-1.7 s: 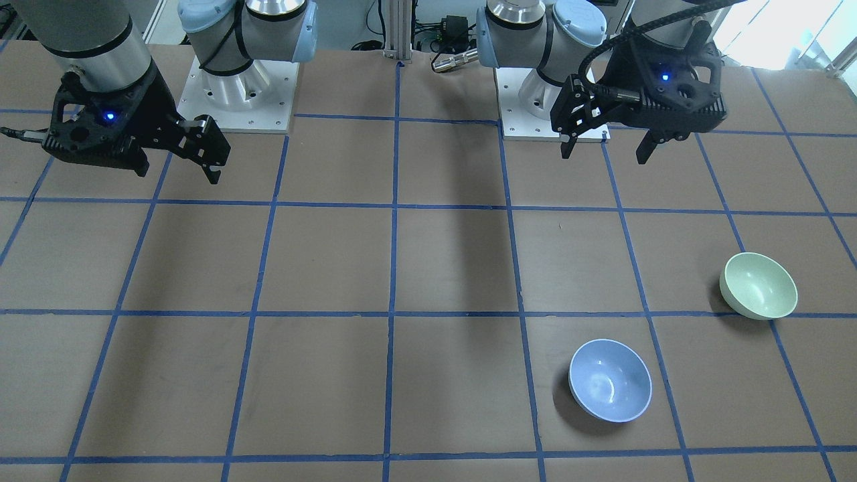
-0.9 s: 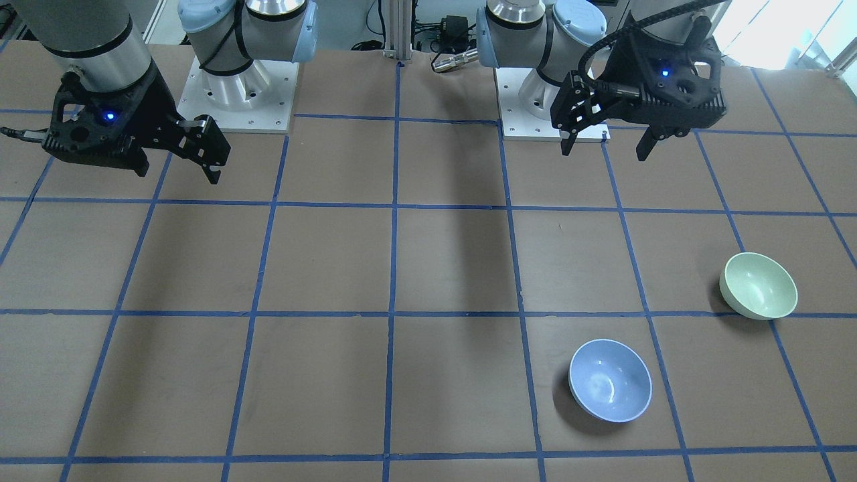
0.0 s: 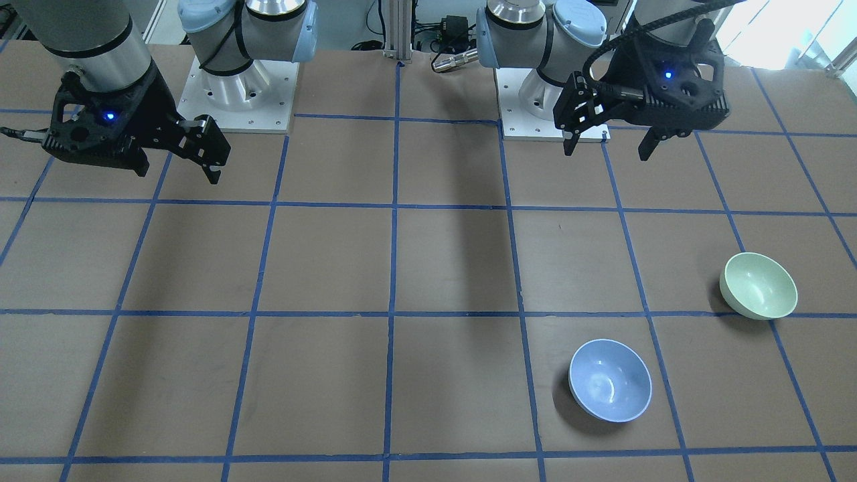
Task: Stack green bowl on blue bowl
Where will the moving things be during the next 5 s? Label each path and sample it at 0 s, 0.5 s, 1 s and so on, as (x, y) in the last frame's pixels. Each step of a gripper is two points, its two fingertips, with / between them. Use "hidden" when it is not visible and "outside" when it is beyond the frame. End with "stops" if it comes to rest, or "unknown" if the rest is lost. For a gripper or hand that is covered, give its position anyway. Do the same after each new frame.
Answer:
robot's left gripper: (637, 157)/(568, 153) (685, 174)/(620, 169) (737, 194)/(680, 191) (772, 217)/(722, 214) (809, 240)/(763, 239) (827, 262)/(784, 261) (833, 282)/(790, 278) (812, 296)/(772, 290) (797, 298)/(758, 291) (793, 295)/(754, 288) (785, 295)/(753, 289)

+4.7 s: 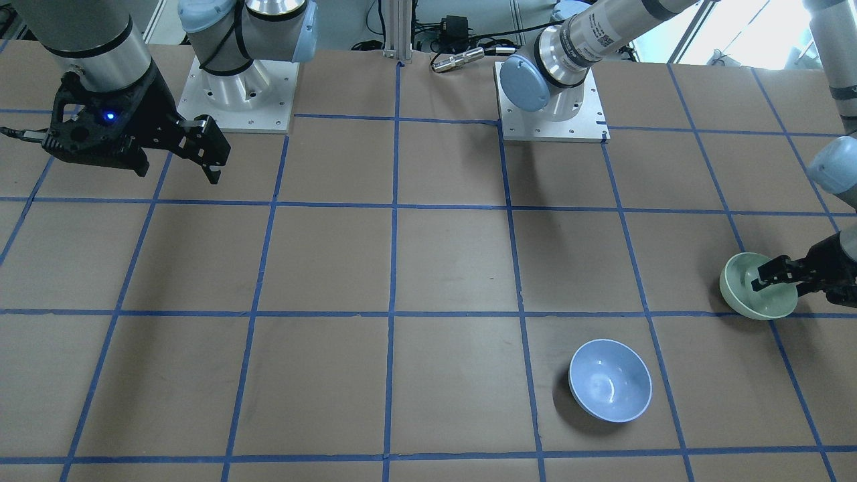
green bowl: (758, 287) (758, 286) (759, 285) (760, 284) (765, 281) (770, 279) (771, 293) (746, 319) (695, 346) (643, 372) (631, 374)
robot's left gripper: (790, 294)/(753, 288) (784, 295)/(753, 289) (776, 295)/(757, 291) (773, 294)/(766, 293) (772, 289)/(767, 288) (782, 284)/(778, 284) (793, 299)/(789, 299) (774, 326)/(769, 326) (716, 354)/(712, 353) (664, 371)/(660, 372) (640, 370)/(635, 370)

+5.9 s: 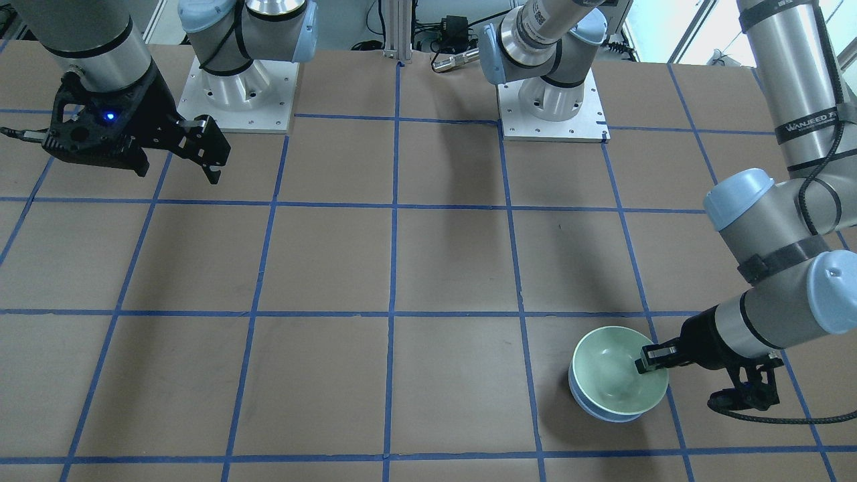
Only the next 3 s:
robot's left gripper: (642, 367)/(638, 367) (650, 365)/(630, 368) (676, 360)/(632, 365) (665, 335)/(613, 338) (629, 289)/(566, 286) (624, 218)/(557, 213) (622, 202)/(554, 197)

